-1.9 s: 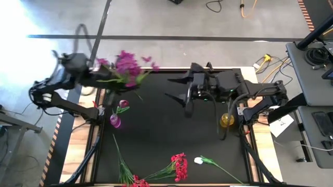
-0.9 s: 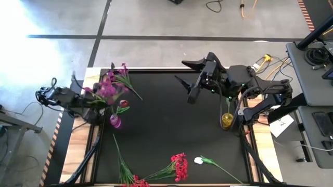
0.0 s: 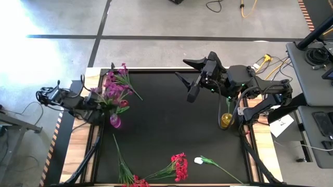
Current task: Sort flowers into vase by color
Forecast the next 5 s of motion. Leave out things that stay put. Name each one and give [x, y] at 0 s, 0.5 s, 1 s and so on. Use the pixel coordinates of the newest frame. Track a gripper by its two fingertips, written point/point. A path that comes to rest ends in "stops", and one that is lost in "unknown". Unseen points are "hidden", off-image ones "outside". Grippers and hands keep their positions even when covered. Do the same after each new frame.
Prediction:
purple flower bunch: [112, 97] [112, 93] [115, 91] [121, 97] [123, 103] stops
purple flower bunch: [124, 82] [124, 82] [124, 82] [124, 82] [124, 82] [124, 82] [124, 82] [124, 82] [124, 82] [124, 82] [121, 75]
purple glass vase: [116, 121] [116, 121] [121, 120] [127, 120] stops
pink tulip: [121, 110] [121, 110] [126, 105] [131, 103] stops
left gripper: [112, 104]/[111, 108] [112, 100]/[111, 103] [116, 99]/[116, 102] [121, 102]/[122, 106] [115, 102]/[115, 112] [111, 85]/[108, 99] [121, 71]/[116, 82] [131, 68]/[124, 77] [130, 72]/[122, 81] [129, 77]/[121, 84] [125, 75]/[119, 81]
right gripper: [183, 60]/[175, 72] [183, 62]/[176, 74] [186, 61]/[179, 74] [187, 63]/[180, 76] [187, 63]/[180, 79] [189, 55]/[180, 70] [194, 49]/[184, 63] [198, 53]/[188, 67] [199, 63]/[190, 77] [200, 74]/[193, 87] [201, 75]/[195, 88]

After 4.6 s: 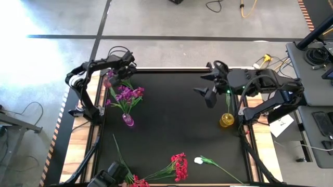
purple flower bunch: [124, 82] [120, 74] [117, 66] [113, 58] [120, 75] [127, 92] [132, 106] [132, 106] [133, 106] [132, 108] [132, 111]
purple glass vase: [128, 120] [128, 120] [128, 120] [128, 120] [128, 120] [128, 120] [128, 120] [127, 120] [133, 122] [136, 124] [136, 126]
pink tulip: [116, 98] [116, 98] [116, 98] [116, 98] [116, 98] [116, 98] [115, 98] [114, 99] [116, 104] [117, 107] [117, 108]
left gripper: [129, 78]/[120, 85] [125, 75]/[119, 81] [121, 72]/[118, 76] [117, 69]/[117, 72] [122, 83]/[122, 87] [127, 98]/[127, 101] [130, 109]/[130, 112] [130, 109]/[129, 112] [132, 108]/[131, 112] [131, 111]/[131, 114] [130, 115]/[129, 118]
right gripper: [200, 76]/[193, 89] [202, 74]/[195, 88] [204, 72]/[198, 87] [206, 70]/[200, 86] [197, 76]/[192, 93] [187, 82]/[184, 99] [180, 87]/[177, 104] stops

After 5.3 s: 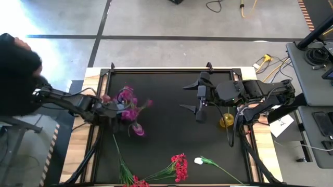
purple flower bunch: [126, 106] [126, 108] [126, 114] stops
purple flower bunch: [132, 113] [132, 115] [138, 125] [140, 131] stops
pink tulip: [131, 105] [129, 108] [132, 112] stops
white tulip: [216, 167] [216, 167] [216, 167] [216, 167] [216, 167] [216, 167] [216, 167] [211, 163] [215, 127] [230, 101] [236, 95]
left gripper: [131, 117]/[129, 120] [130, 120]/[128, 123] [134, 126]/[132, 129] [135, 124]/[127, 138] [124, 117]/[119, 133] [126, 121]/[120, 137] [127, 124]/[121, 139] [128, 122]/[122, 137] [128, 116]/[124, 132] [130, 113]/[128, 127] [136, 114]/[134, 127]
right gripper: [182, 88]/[179, 105] [182, 88]/[179, 105] [184, 90]/[182, 107] [184, 91]/[182, 108] [180, 109]/[178, 125] [191, 151]/[190, 163] [207, 159]/[203, 166] [203, 155]/[201, 158] [214, 117]/[213, 120] [232, 91]/[232, 94] [238, 87]/[237, 90]

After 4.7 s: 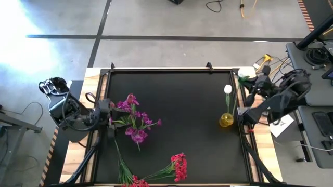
purple flower bunch: [140, 131] [140, 131] [140, 131] [140, 132] [141, 137] [140, 139] [140, 141] [139, 142] [138, 143] stops
white tulip: [239, 91] [233, 100] [228, 107] [222, 104] stops
left gripper: [131, 112]/[130, 125] [141, 115]/[137, 129] [149, 119]/[144, 133] [144, 135]/[136, 145] [138, 156]/[129, 163] [136, 165]/[125, 170] [135, 167]/[122, 172] [133, 169]/[120, 174] [131, 170]/[121, 173] [129, 170]/[122, 173] [126, 170]/[123, 171]
right gripper: [241, 81]/[240, 84] [235, 92]/[234, 95] [229, 102]/[229, 105] [234, 105]/[235, 113] [229, 110]/[229, 120] [226, 111]/[225, 121] [224, 110]/[223, 120] [223, 109]/[221, 119] [221, 110]/[219, 120] [219, 111]/[217, 122] [216, 112]/[215, 124]

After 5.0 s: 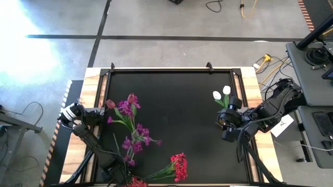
red flower bunch: [127, 170] [122, 161] [117, 152] [121, 139] [157, 112] [180, 94] [183, 92] [183, 92] [186, 88] [206, 77] [223, 72]
left gripper: [126, 170]/[123, 172] [123, 161]/[120, 163] [119, 151]/[116, 153] [123, 139]/[121, 142] [159, 119]/[158, 122] [183, 105]/[182, 108] [185, 103]/[185, 106] [186, 102]/[186, 105] [184, 102]/[183, 106] [171, 104]/[172, 113] [163, 103]/[165, 115]
right gripper: [216, 112]/[215, 124] [211, 115]/[210, 126] [206, 117]/[205, 129] [202, 118]/[201, 131] [198, 114]/[197, 130] [194, 108]/[192, 125] [189, 103]/[187, 117] [185, 105]/[183, 111] [188, 104]/[187, 107] [207, 92]/[206, 95] [223, 86]/[223, 90]

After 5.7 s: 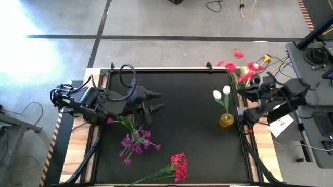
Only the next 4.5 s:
red flower bunch: [240, 80] [233, 83] [228, 87] [228, 88] [225, 97] [223, 101] stops
left gripper: [162, 95]/[166, 105] [165, 96]/[170, 105] [167, 96]/[172, 105] [170, 105]/[173, 115] [166, 113]/[169, 122] [159, 128]/[159, 138] [151, 147]/[147, 156] [144, 167]/[135, 175] [144, 176]/[136, 184] [148, 178]/[145, 186]
right gripper: [239, 91]/[238, 94] [231, 92]/[230, 95] [229, 96]/[228, 99] [229, 96]/[229, 99] [229, 95]/[228, 106] [230, 93]/[229, 107] [231, 89]/[230, 102] [233, 84]/[232, 97] [224, 87]/[224, 100] [210, 95]/[209, 108]

